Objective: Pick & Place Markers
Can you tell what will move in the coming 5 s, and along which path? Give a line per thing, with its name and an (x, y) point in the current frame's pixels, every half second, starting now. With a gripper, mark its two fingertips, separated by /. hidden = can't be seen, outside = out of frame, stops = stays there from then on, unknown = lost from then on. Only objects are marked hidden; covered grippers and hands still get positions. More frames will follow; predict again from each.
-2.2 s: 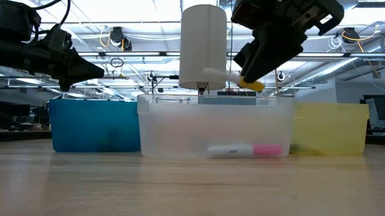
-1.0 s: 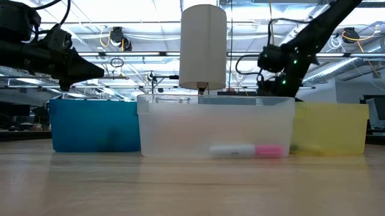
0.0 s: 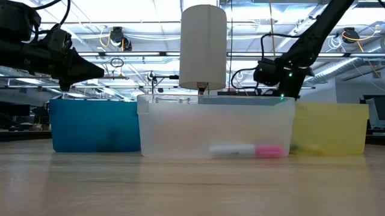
yellow plastic bin: (322, 128) (322, 128) (322, 128) (322, 128) (322, 128) (322, 128) (322, 128) (322, 128) (322, 128) (337, 128) (339, 128)
robot's right gripper: (268, 138)/(269, 138) (236, 89)/(236, 90) (246, 105)/(245, 106) (236, 100)/(233, 102) (220, 56)/(221, 57) (236, 82)/(242, 81) (245, 124)/(254, 123) (252, 145)/(260, 143) (267, 152)/(268, 152) (249, 109)/(249, 109) (229, 77)/(229, 77)

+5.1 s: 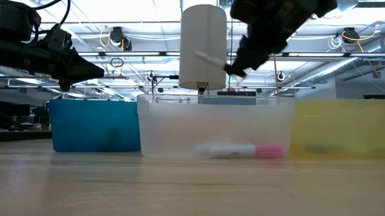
thin yellow marker: hidden hidden hidden hidden hidden hidden hidden hidden hidden (138, 57) (168, 26)
robot's left gripper: (104, 74)/(104, 71) (104, 74)/(104, 72) (104, 74)/(104, 71) (105, 69)/(105, 66) (105, 69)/(105, 65) (98, 98)/(104, 94) (96, 124)/(107, 125) (78, 141)/(88, 142) (84, 139)/(85, 139) (118, 82)/(118, 82) (159, 34)/(159, 34)
robot's right gripper: (229, 76)/(229, 77) (246, 91)/(238, 97) (266, 33)/(258, 39) (282, 28)/(276, 34) (287, 64)/(283, 68) (283, 70)/(281, 72) (281, 73)/(280, 74) (282, 74)/(280, 76) (282, 74)/(280, 76) (280, 73)/(279, 75) (269, 51)/(269, 55)

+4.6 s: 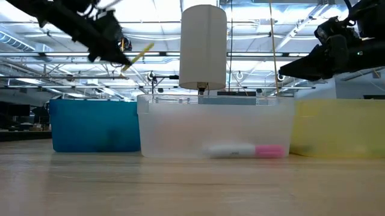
thin yellow marker: (138, 57) (175, 19) (193, 25) hidden hidden hidden hidden hidden hidden hidden hidden
robot's left gripper: (129, 66)/(130, 66) (167, 34)/(167, 34) (187, 41)/(186, 41) (186, 41)/(186, 41) (186, 47)/(186, 47) (132, 93)/(137, 92) (96, 121)/(107, 122) (88, 139)/(97, 142) (84, 145)/(86, 145) (97, 126)/(97, 127) (137, 75)/(138, 75)
robot's right gripper: (280, 72)/(279, 75) (265, 48)/(265, 52) (218, 25)/(219, 32) (193, 12)/(194, 24) (202, 43)/(202, 47) (225, 55)/(225, 57) (231, 69)/(230, 69) (231, 69)/(230, 69) (231, 69)/(230, 69) (233, 72)/(232, 72) (245, 54)/(243, 55)

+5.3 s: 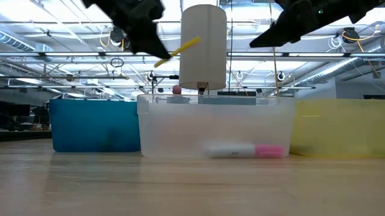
robot's left gripper: (167, 59)/(167, 59) (187, 105)/(187, 105) (185, 113)/(186, 112) (125, 83)/(130, 84) (98, 123)/(104, 124) (89, 134)/(97, 134) (82, 144)/(89, 145) (86, 144)/(87, 144) (131, 91)/(132, 90) (177, 75)/(177, 75) (184, 103)/(184, 102)
robot's right gripper: (251, 47)/(250, 48) (258, 46)/(256, 48) stops

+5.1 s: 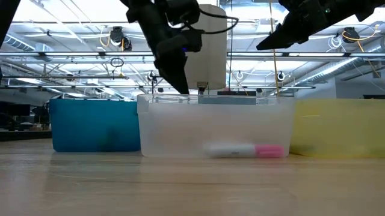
robot's left gripper: (186, 97)/(187, 96) (148, 12)/(147, 9) (110, 39)/(108, 36) (105, 57)/(102, 54) stops
robot's right gripper: (259, 48)/(257, 50) (268, 36)/(266, 39) (293, 30)/(291, 35) (289, 59)/(286, 63) (288, 67)/(286, 71) stops

